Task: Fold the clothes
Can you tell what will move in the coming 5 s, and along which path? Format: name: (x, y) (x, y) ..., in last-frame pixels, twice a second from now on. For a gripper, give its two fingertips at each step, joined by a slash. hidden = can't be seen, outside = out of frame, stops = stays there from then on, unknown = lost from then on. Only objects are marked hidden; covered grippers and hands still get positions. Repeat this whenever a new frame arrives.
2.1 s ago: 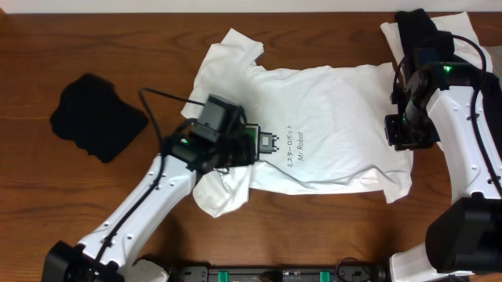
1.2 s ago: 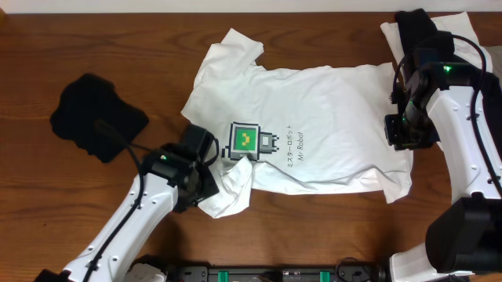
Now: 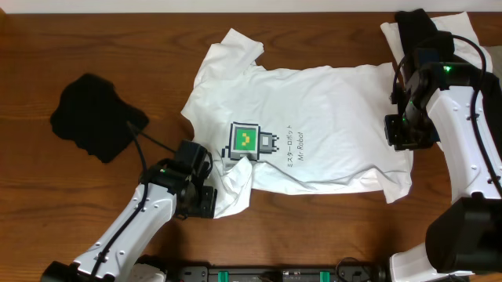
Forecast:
robot's left gripper: (192, 204)/(214, 207) (192, 201)/(214, 202) (199, 203)/(217, 194) (202, 209)/(217, 199) (207, 204)/(207, 203) (206, 193)/(206, 193) (191, 183)/(191, 183) (187, 180)/(187, 180) stops
robot's right gripper: (397, 148)/(408, 148) (397, 148)/(408, 147) (397, 148)/(408, 147) (397, 149)/(408, 148) (397, 150)/(408, 149) (395, 148)/(409, 149) (385, 176)/(398, 180) (388, 185)/(399, 191) (389, 196)/(397, 204) (396, 196)/(404, 204) (391, 193)/(403, 204)

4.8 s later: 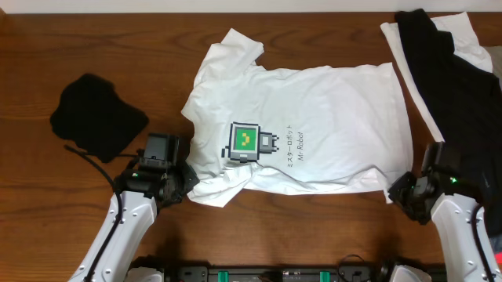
white T-shirt with robot print: (293, 128) (293, 128) (293, 128) (293, 127) (290, 120) (276, 105) (272, 117) (284, 113) (278, 73) (277, 51) (289, 101)
robot's left gripper: (187, 180)/(187, 180) (187, 180)/(187, 180) (187, 180)/(187, 180) (187, 180)/(187, 180) (181, 155)/(181, 155) (106, 71)/(107, 71) (71, 61)/(72, 61) (125, 22)/(126, 22) outside (150, 62)/(151, 62) (177, 155)/(177, 154)
robot's right gripper: (396, 196)/(405, 204) (386, 188)/(399, 200) (382, 192)/(393, 203) (384, 194)/(384, 194) (395, 171)/(395, 171) (488, 106)/(488, 106) outside (484, 69)/(484, 69) outside (459, 78)/(459, 78) (424, 156)/(424, 156)

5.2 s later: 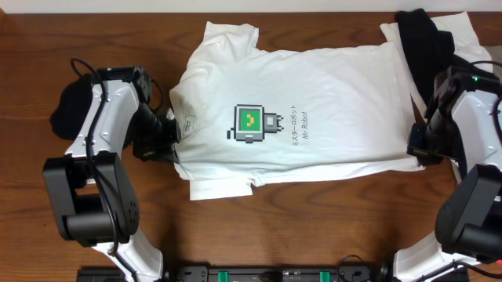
white T-shirt with robot print: (287, 112) (286, 109) (286, 103) stops
robot's left gripper: (178, 161)/(178, 161) (178, 137)/(179, 136) (179, 121)/(179, 121) (179, 109)/(180, 108) (188, 103)/(188, 103) (179, 108)/(192, 105) (180, 124)/(191, 121) (180, 127)/(191, 124) (180, 131)/(191, 127) (175, 139)/(196, 133) (188, 138)/(209, 136)
robot's right gripper: (421, 164)/(421, 164) (421, 139)/(421, 139) (419, 123)/(419, 123) (415, 120)/(415, 120) (416, 120)/(416, 120) (414, 119)/(420, 121) (408, 128)/(411, 129) (403, 122)/(406, 123) (412, 123)/(416, 125) (416, 119)/(421, 121) (404, 129)/(409, 131)

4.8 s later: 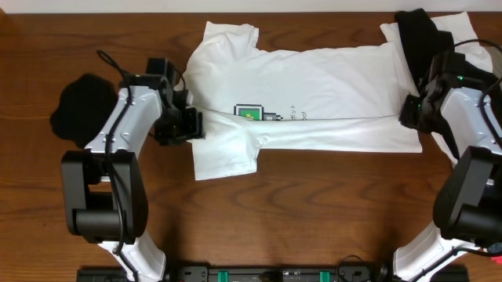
robot's left gripper: (184, 140)/(205, 136) (187, 138)/(209, 135) (188, 137)/(210, 135) (191, 136)/(209, 135) (193, 133)/(209, 132) (206, 140)/(207, 140) (204, 104)/(205, 104) (204, 86)/(207, 86) (204, 100)/(209, 100) (204, 113)/(212, 113) (191, 98)/(207, 99)
robot's right gripper: (408, 124)/(413, 125) (398, 139)/(404, 141) stops

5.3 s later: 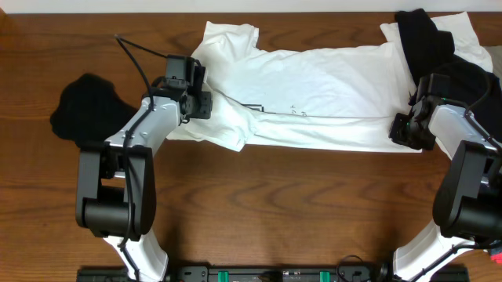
white T-shirt with robot print: (290, 95) (290, 95) (290, 95) (290, 94) (290, 94) (290, 94) (290, 99) (289, 123) (290, 133) stops
robot's left gripper: (194, 101)/(209, 103) (196, 101)/(209, 103) (202, 103)/(203, 103) (198, 88)/(199, 88) (194, 88)/(199, 88) (190, 112)/(203, 111) (191, 134)/(202, 133) (189, 177)/(194, 177) (189, 183)/(195, 182) stops
robot's right gripper: (398, 139)/(404, 141) (398, 140)/(404, 142) (398, 140)/(404, 142) (398, 140)/(404, 142) (398, 139)/(404, 141) (398, 139)/(404, 141) (398, 145)/(404, 147) (404, 174)/(410, 176) (407, 173)/(410, 175) (414, 139)/(421, 142) (408, 141)/(418, 146)

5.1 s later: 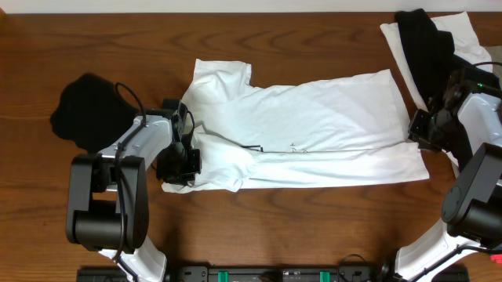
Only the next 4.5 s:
robot's right gripper: (407, 140)/(418, 146) (406, 138)/(418, 144) (409, 139)/(420, 145) (411, 137)/(412, 137) (411, 132)/(412, 132) (387, 150)/(390, 151) (318, 162)/(320, 161) (297, 170)/(299, 169) (305, 170)/(306, 169) (335, 160)/(337, 159)

